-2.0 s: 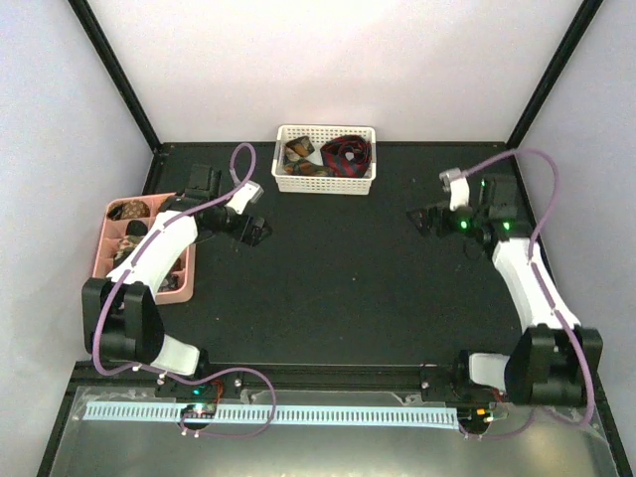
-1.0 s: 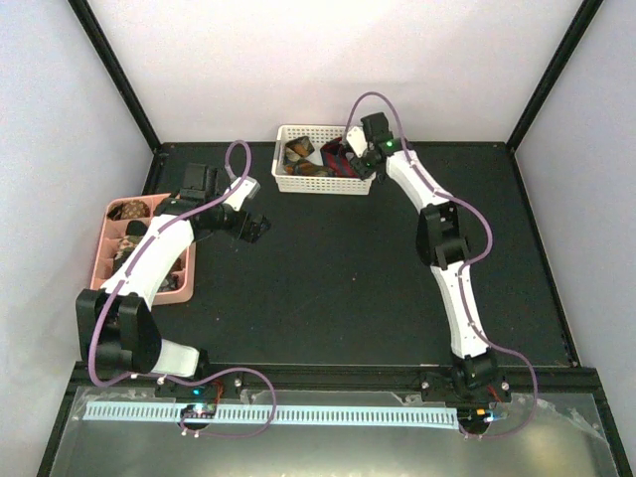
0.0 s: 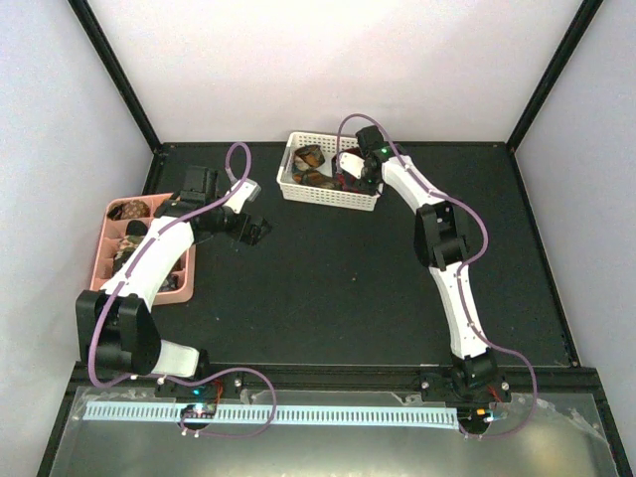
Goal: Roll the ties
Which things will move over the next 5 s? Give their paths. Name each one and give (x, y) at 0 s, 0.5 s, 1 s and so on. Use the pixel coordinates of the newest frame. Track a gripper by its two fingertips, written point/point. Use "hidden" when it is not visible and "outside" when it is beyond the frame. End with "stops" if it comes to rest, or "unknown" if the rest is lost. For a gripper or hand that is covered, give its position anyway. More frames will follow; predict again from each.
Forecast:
red and navy striped tie: (353, 172) (354, 154) (356, 134) (353, 170) (343, 275) (341, 292) (341, 292) (340, 293) (386, 257) (447, 212) (424, 235)
left gripper: (255, 244)/(271, 229) (254, 244)/(270, 228) (252, 244)/(269, 228) (251, 249)/(271, 233) (250, 261)/(278, 246) (267, 276)/(297, 267) (260, 277)/(290, 265) (257, 275)/(286, 262) (250, 261)/(278, 247) (247, 248)/(275, 232) (257, 252)/(285, 237)
right gripper: (350, 180)/(361, 187) (354, 156)/(364, 165) (359, 129)/(368, 139) (366, 152)/(379, 163) (377, 237)/(398, 246) (365, 278)/(386, 290) (352, 291)/(368, 301) (357, 289)/(372, 296) (408, 221)/(420, 229) (465, 149)/(475, 161) (436, 187)/(451, 200)

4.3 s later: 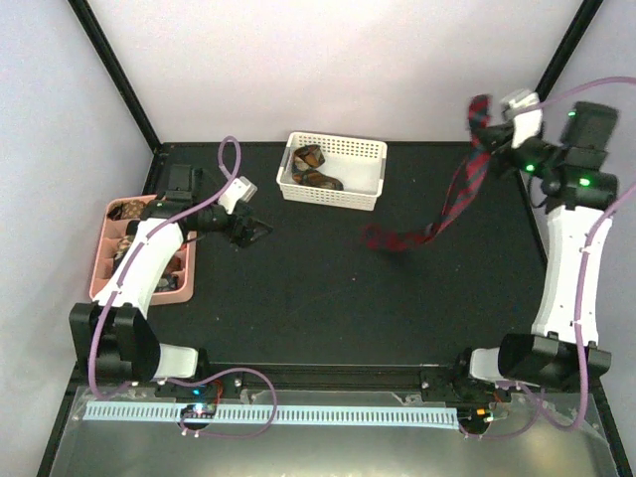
red and navy striped tie: (456, 203) (433, 226) (410, 249) (395, 265) (395, 265) (396, 266) (390, 266) (388, 267) (386, 267) (385, 267) (418, 263)
left gripper: (243, 246)/(271, 230) (253, 250)/(281, 235) (263, 254)/(291, 241) (290, 258)/(315, 248) (336, 254)/(352, 249) (338, 246)/(351, 245) (248, 258)/(259, 250) (241, 262)/(254, 255) (239, 267)/(254, 259) (237, 271)/(254, 263) (253, 279)/(274, 271)
right gripper: (477, 134)/(485, 146) (448, 172)/(461, 185) (419, 210)/(436, 223) (414, 238)/(433, 251) (445, 249)/(457, 259) (466, 253)/(475, 263) (470, 255)/(480, 264) (473, 254)/(482, 263) (475, 253)/(485, 262) (478, 252)/(488, 261) (517, 245)/(525, 254)

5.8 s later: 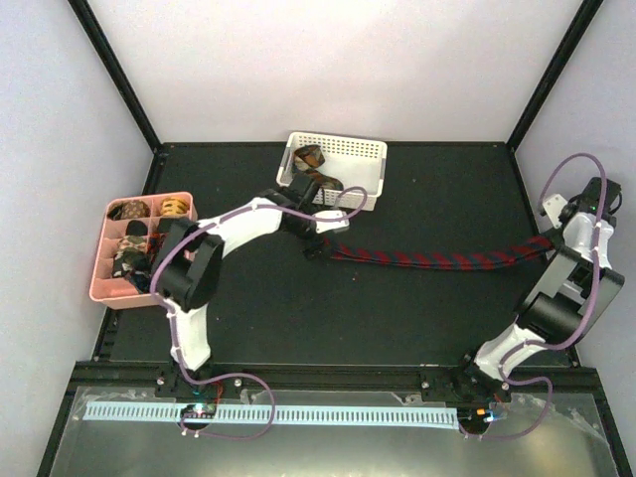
red and navy striped tie: (445, 261) (449, 267) (452, 273) (452, 274) (453, 275) (454, 275) (454, 275) (456, 275) (459, 274) stops
left gripper: (309, 257)/(333, 251) (312, 268)/(332, 264) (310, 285)/(329, 280) (301, 291)/(323, 283) (296, 293)/(321, 284) (292, 295)/(319, 286) (289, 297)/(318, 288) (302, 292)/(326, 285) (317, 285)/(336, 280) (325, 284)/(342, 279) (326, 285)/(346, 280)
right gripper: (547, 238)/(553, 248) (550, 239)/(556, 249) (553, 242)/(560, 252) (544, 251)/(553, 264) (491, 249)/(500, 264) (431, 245)/(439, 261) (374, 256)/(383, 270) (360, 265)/(369, 276) (353, 269)/(362, 278) (356, 268)/(364, 277) (362, 266)/(371, 276)

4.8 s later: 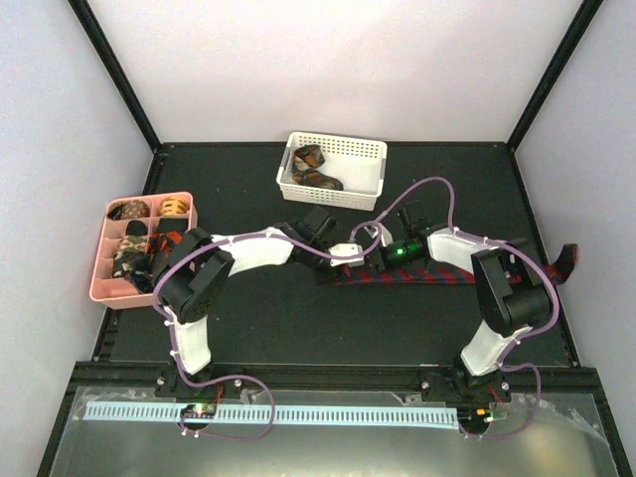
left gripper: (324, 284)/(343, 279) (329, 285)/(350, 280) (322, 294)/(344, 284) (327, 292)/(346, 282) (333, 284)/(355, 278) (323, 297)/(342, 285) (318, 296)/(340, 283) (314, 294)/(339, 281) (315, 291)/(338, 278) stops

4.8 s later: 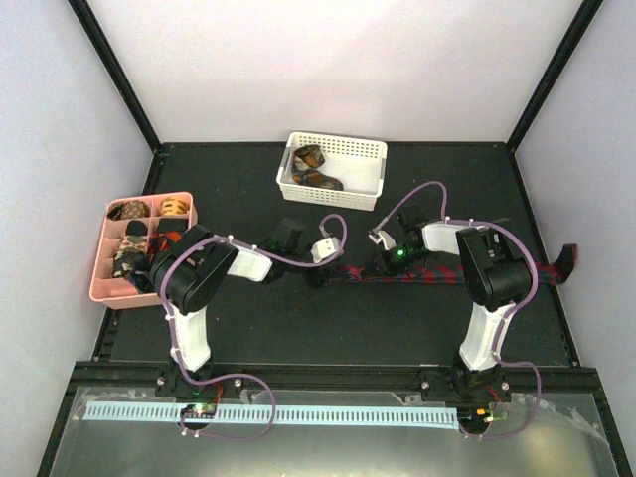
left gripper: (316, 288)/(336, 276) (319, 287)/(345, 277) (330, 285)/(356, 277) (334, 284)/(360, 276) (334, 284)/(362, 276) (335, 283)/(363, 276) (333, 289)/(360, 279) (330, 296)/(357, 283) (337, 292)/(362, 279) (338, 291)/(363, 277) (347, 286)/(369, 275)
right gripper: (368, 268)/(378, 277) (368, 268)/(378, 277) (368, 268)/(378, 277) (376, 264)/(385, 274) (379, 256)/(390, 266) (372, 258)/(383, 267) (373, 260)/(384, 270) (378, 261)/(388, 271) stops

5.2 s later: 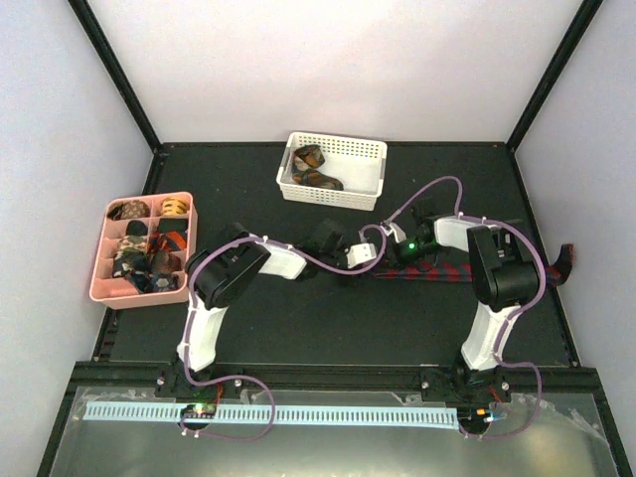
left gripper: (353, 281)/(373, 273) (343, 289)/(366, 280) (330, 299)/(355, 284) (337, 300)/(362, 286) (340, 296)/(364, 283) (340, 292)/(364, 280) (340, 292)/(365, 280) (337, 297)/(363, 284) (336, 294)/(359, 282) (342, 292)/(364, 282) (350, 288)/(371, 279)

